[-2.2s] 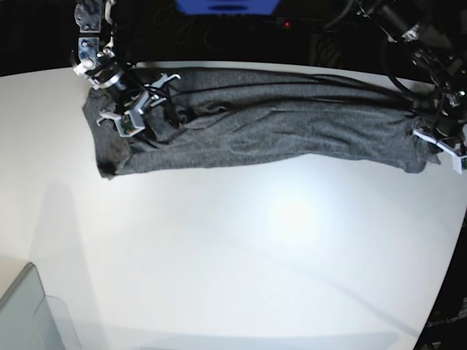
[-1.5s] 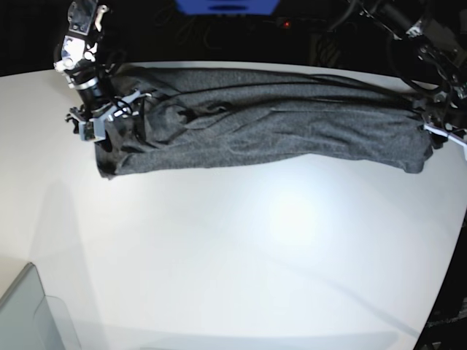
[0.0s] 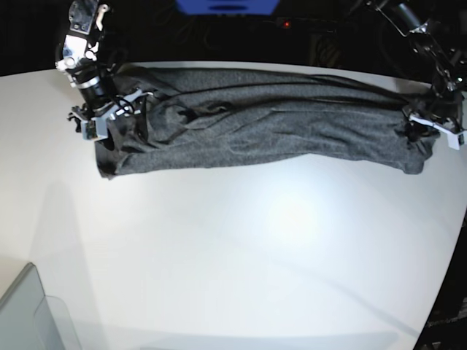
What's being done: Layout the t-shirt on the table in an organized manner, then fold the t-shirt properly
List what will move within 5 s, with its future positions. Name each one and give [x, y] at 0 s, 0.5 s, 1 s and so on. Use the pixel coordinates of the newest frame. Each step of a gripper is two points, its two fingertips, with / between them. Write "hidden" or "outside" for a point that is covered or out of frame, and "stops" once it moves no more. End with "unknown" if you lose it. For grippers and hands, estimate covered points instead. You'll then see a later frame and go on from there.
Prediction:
dark grey t-shirt: [248, 121] [255, 121] [275, 120] [261, 119] [243, 118] [236, 117] [229, 116] stops
robot's left gripper: [427, 127]/[407, 135] [426, 129]/[423, 130] [446, 148]/[443, 149] [375, 148]/[370, 147] [291, 139]/[287, 137] [258, 123]/[253, 120] [240, 126]/[232, 119] [253, 146]/[233, 130] [287, 148]/[267, 138] [269, 142]/[268, 142] [232, 150]/[232, 150]

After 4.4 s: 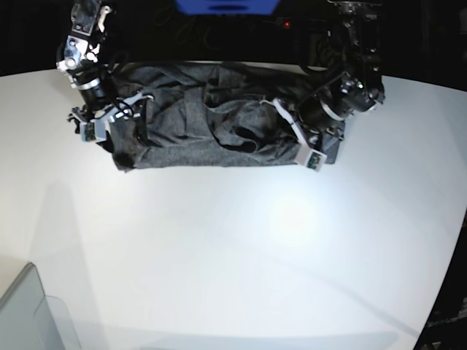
robot's left gripper: [270, 140]/[268, 139] [225, 152]/[225, 152] [309, 156]/[291, 149] [287, 137]/[270, 129] [256, 137]/[255, 137] [224, 137]/[224, 137] [249, 149]/[225, 130] [358, 158]/[333, 153] [358, 144]/[335, 140] [360, 140]/[336, 136] [368, 135]/[344, 132]
robot's right gripper: [144, 142]/[115, 147] [144, 142]/[116, 147] [144, 142]/[116, 147] [154, 142]/[126, 149] [154, 142]/[125, 149] [154, 140]/[125, 146] [136, 145]/[107, 148] [133, 128]/[105, 131] [139, 115]/[110, 117] [150, 118]/[122, 120] [169, 120]/[141, 124]

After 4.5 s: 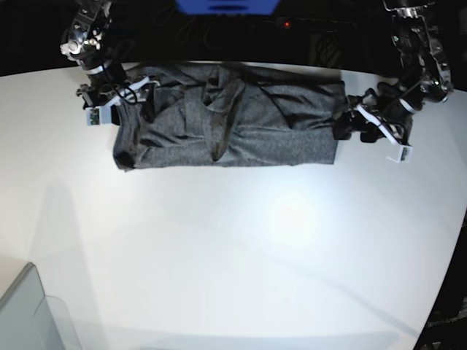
dark grey t-shirt: [228, 116] [232, 116] [237, 117] [247, 119] [262, 121] [275, 120] [288, 119] [292, 120] stops
robot's left gripper: [360, 140]/[336, 136] [368, 135]/[344, 132] [391, 127]/[367, 126] [394, 116]/[371, 116] [377, 120]/[353, 119] [375, 114]/[350, 113] [402, 95]/[377, 97] [405, 97]/[380, 99] [409, 103]/[384, 105] [413, 113]/[388, 115] [413, 113]/[388, 114]
robot's right gripper: [150, 118]/[122, 120] [169, 120]/[141, 124] [175, 125]/[168, 126] [173, 143]/[171, 143] [226, 147]/[224, 148] [298, 142]/[296, 143] [327, 136]/[326, 138] [356, 110]/[349, 127] [294, 164]/[269, 184] [272, 151]/[247, 172] [288, 133]/[274, 150]

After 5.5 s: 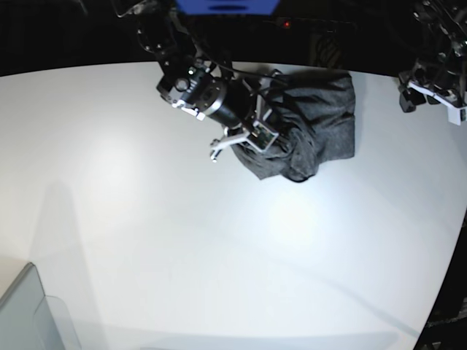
robot's left gripper: [427, 103]/[404, 108] [433, 102]/[410, 108] [433, 102]/[409, 107] [432, 101]/[409, 107] [432, 101]/[409, 107] [432, 101]/[409, 107] [436, 100]/[413, 106] [434, 141]/[413, 148] [361, 166]/[340, 171] [336, 174]/[313, 176] [332, 170]/[307, 170]
robot's right gripper: [285, 137]/[285, 138] [296, 126]/[283, 142] [280, 136]/[258, 163] [281, 132]/[259, 157] [286, 138]/[286, 139] [348, 81]/[347, 82] [342, 60]/[340, 65] [333, 55]/[319, 86] [307, 51]/[291, 80] stops

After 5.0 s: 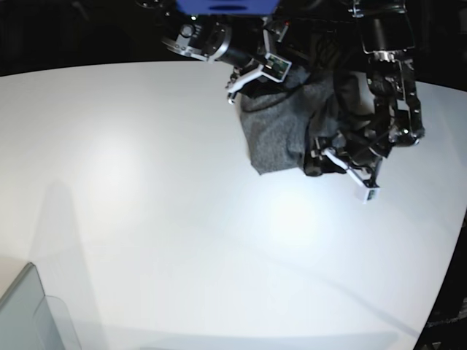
dark grey t-shirt: [299, 118] [299, 119] [304, 128] [311, 121] [314, 121] [318, 121] [322, 121] [318, 126] [312, 131] [307, 137] [303, 142]
robot's left gripper: [332, 170]/[307, 170] [321, 173]/[309, 173] [329, 194]/[328, 194] [377, 167]/[376, 167] [371, 149]/[370, 150] [387, 150]/[384, 151] [413, 149]/[396, 157] [398, 96]/[382, 105] [356, 153]/[339, 161] [348, 194]/[330, 200] [354, 142]/[332, 145]
robot's right gripper: [306, 52]/[291, 81] [306, 52]/[291, 81] [306, 54]/[291, 84] [305, 56]/[290, 85] [317, 56]/[302, 87] [340, 58]/[325, 87] [329, 63]/[313, 91] [293, 93]/[273, 118] [264, 111]/[241, 133] [231, 127]/[206, 145] [233, 132]/[207, 150]

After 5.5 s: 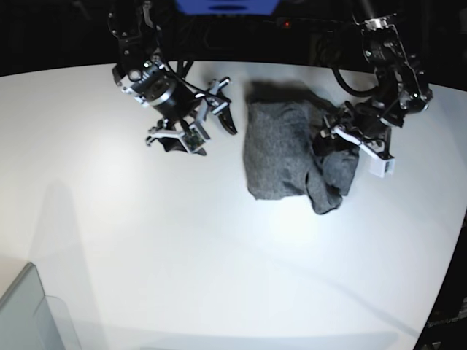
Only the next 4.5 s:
dark grey t-shirt: [298, 148] [298, 148] [298, 147] [314, 145] [333, 139] [337, 138] [338, 139] [337, 140] [336, 142] [312, 151]
robot's left gripper: [339, 147]/[318, 150] [337, 152]/[318, 153] [335, 148]/[334, 148] [381, 142]/[380, 142] [389, 130]/[388, 131] [407, 125]/[397, 134] [427, 154]/[413, 165] [416, 111]/[414, 113] [387, 116]/[387, 116] [338, 182]/[338, 182]
robot's right gripper: [233, 130]/[207, 148] [233, 129]/[207, 148] [233, 129]/[207, 147] [234, 129]/[209, 147] [234, 124]/[208, 142] [233, 123]/[208, 141] [232, 124]/[206, 142] [222, 147]/[200, 163] [234, 166]/[233, 166] [232, 149]/[231, 149]

